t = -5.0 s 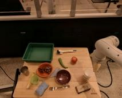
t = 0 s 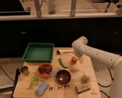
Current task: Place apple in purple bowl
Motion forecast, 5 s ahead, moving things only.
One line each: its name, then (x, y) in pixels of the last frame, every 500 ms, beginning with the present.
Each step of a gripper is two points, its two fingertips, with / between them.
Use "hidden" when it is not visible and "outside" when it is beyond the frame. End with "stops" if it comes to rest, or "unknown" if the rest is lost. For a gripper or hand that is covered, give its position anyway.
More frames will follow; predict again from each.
red apple: (74, 60) (74, 60) (74, 60) (74, 60) (74, 60) (74, 60) (74, 60) (74, 60) (74, 60) (74, 61) (75, 62)
robot gripper: (73, 55)/(81, 63) (73, 55)/(81, 63) (73, 55)/(81, 63) (73, 55)/(81, 63) (73, 55)/(81, 63) (72, 56)/(81, 63) (73, 56)/(81, 64) (73, 56)/(81, 64) (73, 56)/(81, 64) (74, 57)/(80, 62) (76, 59)/(78, 60)

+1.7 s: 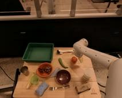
red apple: (74, 60) (74, 60) (74, 60) (74, 60) (74, 60) (74, 60) (75, 62) (72, 62) (65, 62) stops
robot gripper: (73, 55)/(81, 63) (73, 56)/(81, 63) (72, 56)/(81, 63) (73, 56)/(81, 64) (73, 56)/(81, 64) (73, 56)/(81, 63) (75, 58)/(79, 62) (77, 59)/(78, 60) (78, 58)/(79, 59) (76, 58)/(78, 60) (74, 58)/(78, 60)

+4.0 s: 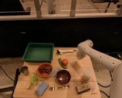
robot gripper: (78, 58)/(79, 59) (76, 58)/(78, 60) (74, 58)/(78, 60) (72, 58)/(77, 61) (71, 58)/(76, 61) (69, 58)/(75, 62) (67, 58)/(75, 62) (65, 59)/(74, 62) (64, 59)/(73, 63) (63, 59)/(72, 63) (64, 60)/(71, 63)

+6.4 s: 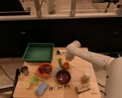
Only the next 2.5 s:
robot gripper: (67, 60)/(69, 61) (67, 61)/(69, 61) (67, 61)/(70, 62) (66, 60)/(72, 63) (63, 60)/(74, 64) (63, 62)/(74, 66)

